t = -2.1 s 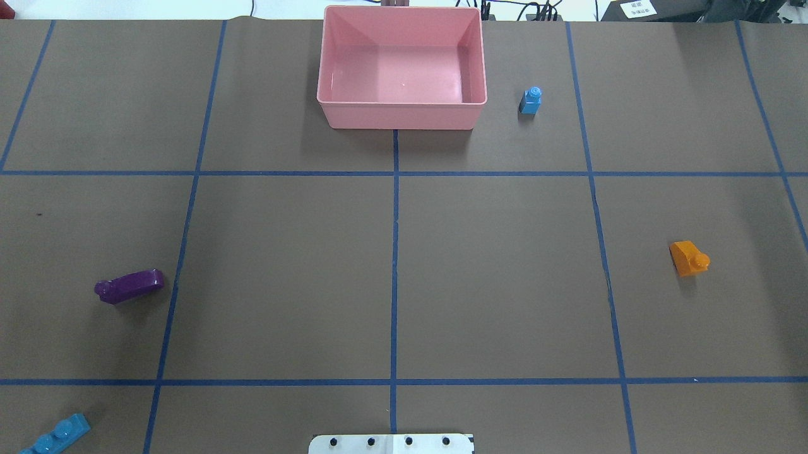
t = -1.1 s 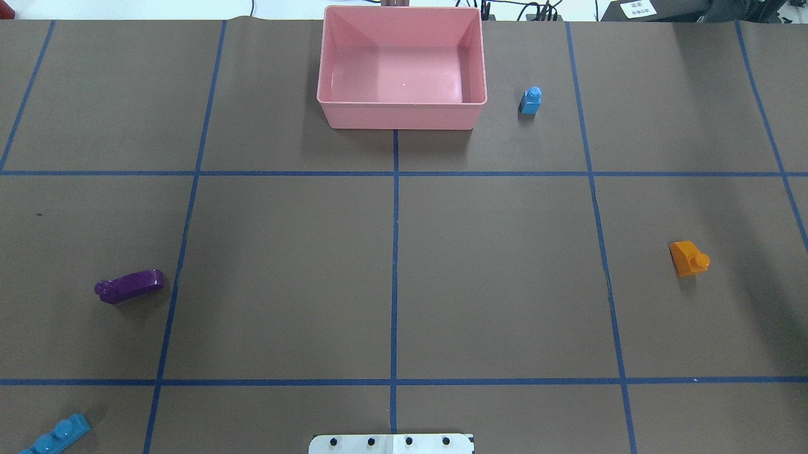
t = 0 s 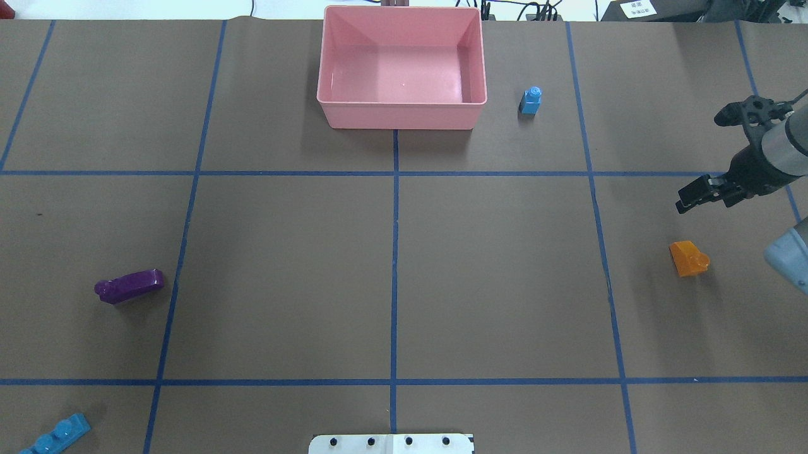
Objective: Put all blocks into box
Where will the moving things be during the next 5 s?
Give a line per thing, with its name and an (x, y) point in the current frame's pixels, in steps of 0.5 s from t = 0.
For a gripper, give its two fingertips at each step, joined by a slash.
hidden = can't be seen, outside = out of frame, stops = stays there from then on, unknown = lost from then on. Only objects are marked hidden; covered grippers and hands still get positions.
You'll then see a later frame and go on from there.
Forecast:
orange block: (689, 259) (689, 259) (689, 259) (694, 251) (689, 222) (673, 186) (654, 149) (623, 109) (603, 83) (589, 68) (576, 61)
robot's left gripper: outside outside outside outside outside outside/(17, 217) (62, 238)/(99, 264) (94, 252)/(125, 285) (105, 260)/(134, 294) (113, 266)/(141, 300) (117, 274)/(143, 307)
robot's right gripper: (681, 207)/(725, 200) (671, 246)/(714, 238) (672, 264)/(714, 255) (687, 267)/(704, 263) (699, 235)/(716, 232) (670, 195)/(687, 193) (633, 154)/(650, 152) (605, 120)/(623, 118) (583, 95)/(601, 94) (572, 84)/(590, 84) (552, 73)/(570, 75)

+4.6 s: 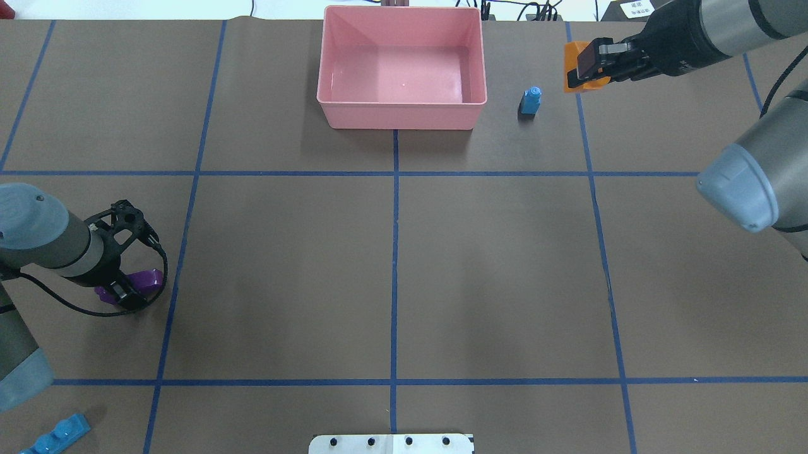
orange block: (587, 66) (574, 60) (559, 53) (525, 41) (479, 36) (442, 43) (421, 56) (413, 72) (406, 89) stops
purple block: (130, 286) (131, 288) (134, 291) (141, 293) (152, 290) (176, 270) (212, 230) (257, 175) (302, 119) (353, 85) (378, 54)
robot's left gripper: (113, 267)/(141, 301) (118, 274)/(144, 307) (132, 286)/(142, 299) (142, 291)/(154, 303) (148, 289)/(161, 300) (159, 275)/(173, 285) (216, 233)/(233, 237) (251, 180)/(269, 179) (302, 119)/(319, 112) (367, 79)/(382, 65) (373, 58)/(384, 42)
robot's right gripper: (568, 81)/(587, 82) (550, 73)/(568, 75) (543, 70)/(562, 72) (500, 51)/(519, 53) (433, 34)/(451, 35) (415, 46)/(431, 47) (409, 56)/(433, 53) (404, 24)/(449, 21) (463, 22)/(507, 19) (518, 55)/(558, 44) (540, 80)/(579, 64)

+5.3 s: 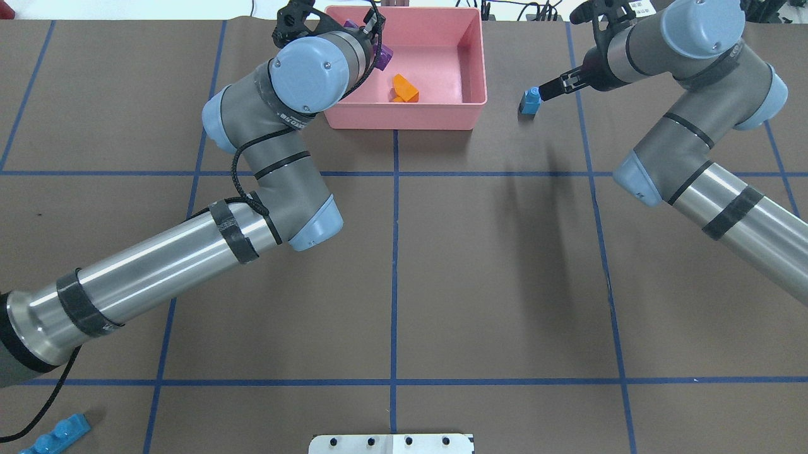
purple block: (369, 44) hidden hidden (372, 72) stops
small blue block: (530, 101) (530, 101) (530, 101) (530, 101) (532, 96) (534, 87) (536, 56) (516, 15) (472, 22) (444, 34) (424, 44)
robot's left gripper: (364, 54)/(374, 38) (360, 42)/(369, 26) (351, 45)/(369, 18) (358, 49)/(389, 8) (365, 45)/(397, 4) (368, 45)/(400, 3) (360, 55)/(398, 15) (276, 118)/(327, 93) (179, 166)/(240, 162) (111, 197)/(176, 210) (61, 250)/(123, 273)
robot's right gripper: (542, 93)/(580, 77) (541, 105)/(579, 89) (523, 98)/(560, 83) (515, 99)/(553, 84) (515, 106)/(550, 92) (525, 102)/(540, 96) (534, 59)/(549, 55) (506, 15)/(522, 13) (460, 28)/(477, 27) (437, 33)/(455, 31) (423, 23)/(464, 19)

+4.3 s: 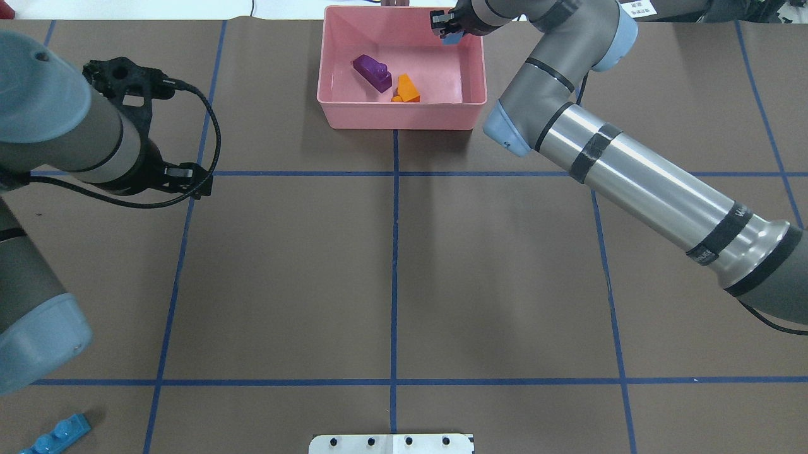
small blue block: (452, 30) (432, 40) (411, 51) (394, 59) stops
robot's left gripper: (138, 183)/(202, 189) (74, 226)/(138, 245) (54, 285)/(112, 313) (37, 340)/(85, 373) (15, 374)/(56, 406) (8, 403)/(47, 437) (14, 437)/outside (19, 441)/outside (26, 441)/outside (32, 448)/outside (44, 453)/outside
robot's right gripper: (444, 34)/(460, 32) (429, 29)/(457, 27) (429, 18)/(474, 15) (492, 36)/(535, 37) (568, 81)/(613, 82) (632, 125)/(682, 118) (678, 147)/(727, 135) (703, 160)/(751, 146) (709, 165)/(757, 150) (722, 169)/(770, 153) (749, 179)/(796, 161)

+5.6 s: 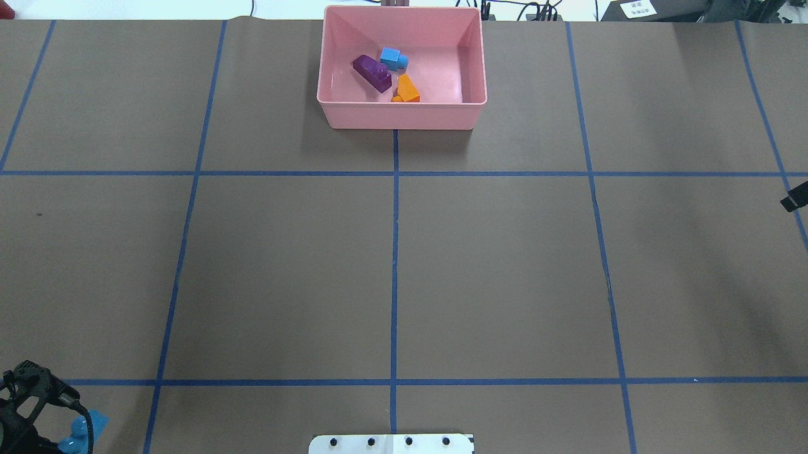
long blue block: (77, 443) (162, 402) (222, 345) (253, 293) (271, 269) (275, 264) (280, 257) (300, 241) (322, 224) (346, 204) (420, 121)
robot's left gripper: (77, 450)/outside (155, 407)/(170, 417) (213, 350)/(228, 357) (249, 288)/(264, 293) (269, 269)/(285, 273) (272, 267)/(288, 270) (278, 257)/(294, 260) (307, 232)/(323, 234) (317, 225)/(334, 227) (354, 200)/(372, 198) (417, 132)/(434, 122)
robot's right gripper: (800, 220)/outside outside outside outside outside outside outside outside outside outside outside

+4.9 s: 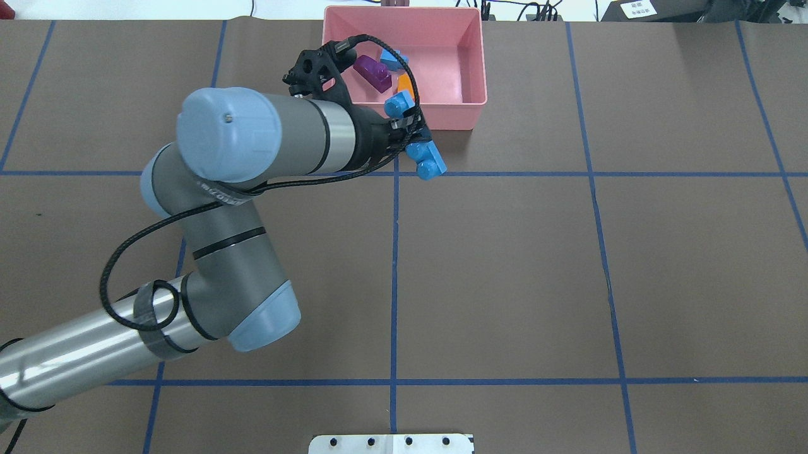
long blue block: (415, 135) (428, 83) (399, 58) (371, 32) (377, 32) (390, 37) (404, 43) stops
green block: hidden hidden hidden hidden hidden hidden (793, 9) (667, 8) (538, 7) (477, 28) (447, 59)
robot's left gripper: (404, 150)/(422, 142) (427, 93)/(440, 77) (390, 56)/(398, 38) (362, 33)/(369, 16) (371, 63)/(395, 21) (358, 68)/(388, 27) (307, 51)/(349, 22) (228, 59)/(279, 46) (176, 93)/(230, 85) (150, 126)/(203, 119) (135, 138)/(188, 131)
robot's right gripper: outside outside outside outside outside outside outside outside outside (429, 17)/(446, 13) (414, 30)/(434, 26)

